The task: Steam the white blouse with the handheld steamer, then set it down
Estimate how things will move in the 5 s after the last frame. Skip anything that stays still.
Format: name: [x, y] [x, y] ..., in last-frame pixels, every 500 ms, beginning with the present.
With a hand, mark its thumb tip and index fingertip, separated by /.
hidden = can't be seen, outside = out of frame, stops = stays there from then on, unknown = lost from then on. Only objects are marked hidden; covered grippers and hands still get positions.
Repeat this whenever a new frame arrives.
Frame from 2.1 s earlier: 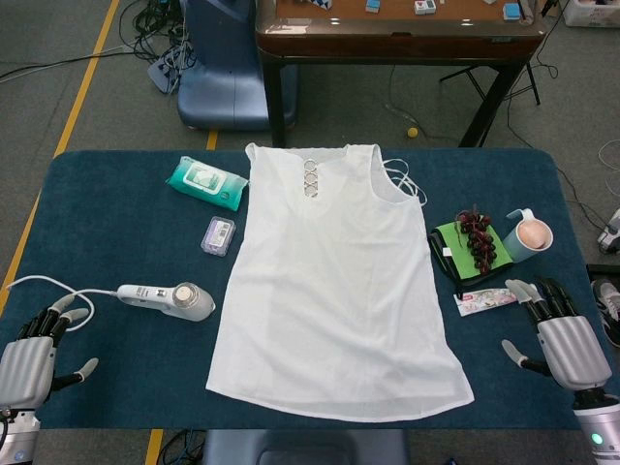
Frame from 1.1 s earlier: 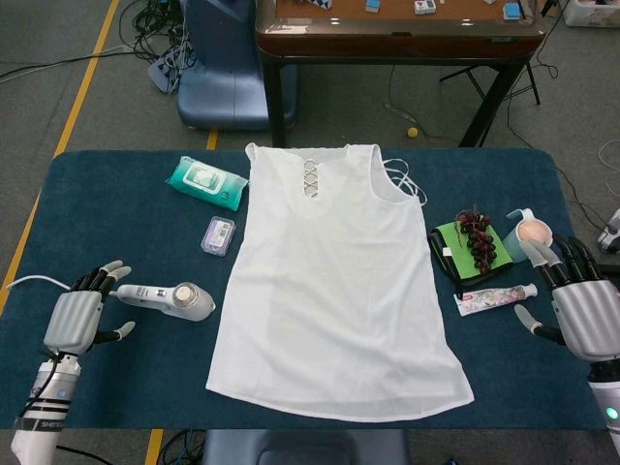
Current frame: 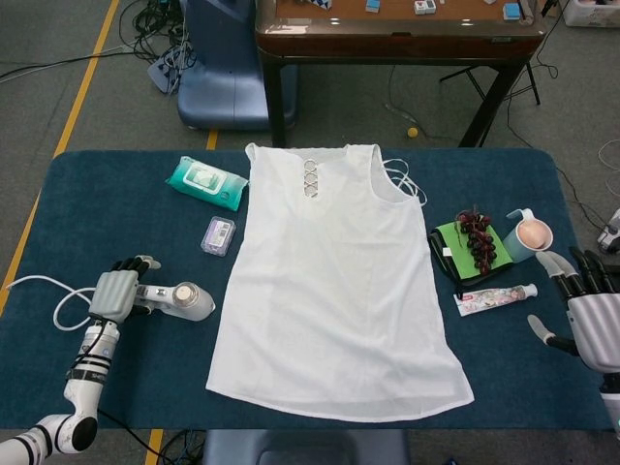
white handheld steamer: [170, 300] [174, 297] [177, 292] [179, 286] [187, 281] [219, 286] [248, 291] [267, 294] [272, 303] [263, 294] [235, 283]
left robot hand: [154, 306]/[160, 265] [161, 303]/[171, 271] [166, 297]/[169, 279] [169, 292]/[166, 276] [174, 288]/[172, 270] [203, 291]/[206, 271] [232, 293]/[237, 273] [254, 294]/[259, 274] [263, 301]/[267, 284] [252, 295]/[257, 277] [225, 285]/[230, 266]
right robot hand: [529, 316]/[537, 253] [535, 319]/[543, 256] [533, 319]/[542, 256] [518, 321]/[523, 258] [483, 332]/[476, 276] [420, 353]/[395, 314] [398, 351]/[365, 328] [389, 351]/[356, 328] [390, 357]/[357, 336] stops

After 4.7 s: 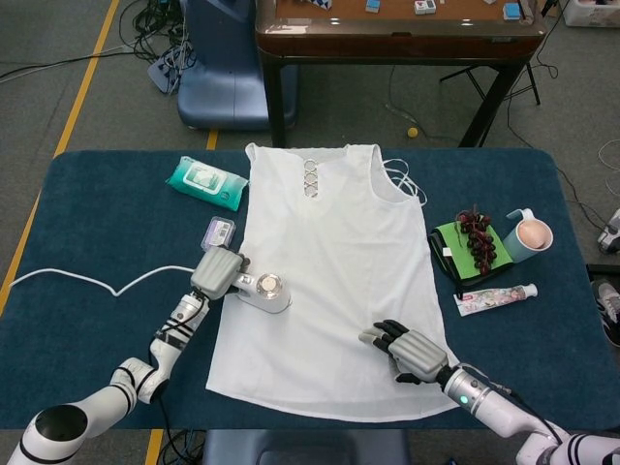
white handheld steamer: [251, 288] [225, 280] [254, 278] [273, 275] [265, 271] [245, 269] [218, 267] [244, 282] [276, 297] [271, 294] [255, 287]
left robot hand: [240, 289]/[244, 270] [215, 282]/[220, 264] [245, 279]/[250, 260] [264, 276]/[269, 257] [256, 273]/[261, 255] [237, 272]/[241, 253] [208, 268]/[213, 249] [232, 283]/[237, 263] [266, 296]/[272, 277] [262, 294]/[267, 276] [245, 288]/[250, 268]
right robot hand: [391, 357]/[359, 337] [390, 358]/[357, 338] [391, 358]/[359, 338] [391, 359]/[359, 338] [391, 359]/[358, 339] [389, 360]/[356, 340] [390, 359]/[356, 338] [390, 360]/[356, 339] [388, 363]/[355, 343] [387, 365]/[355, 345] [384, 368]/[355, 345]

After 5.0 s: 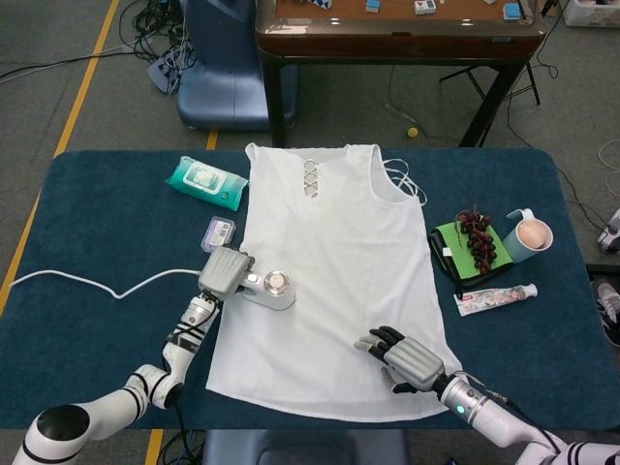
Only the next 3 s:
white handheld steamer: [255, 287] [230, 282] [206, 281] [186, 283] [171, 286] [175, 292] [175, 294]
left robot hand: [245, 288]/[250, 268] [220, 284]/[225, 264] [197, 283]/[201, 263] [176, 287]/[177, 267] [160, 292]/[162, 269] [164, 299]/[172, 252] [157, 300]/[154, 240]
right robot hand: [384, 368]/[355, 345] [383, 368]/[354, 345] [385, 366]/[356, 343] [391, 345]/[360, 317] [399, 326]/[367, 293] [413, 318]/[383, 282] [433, 311]/[406, 274]

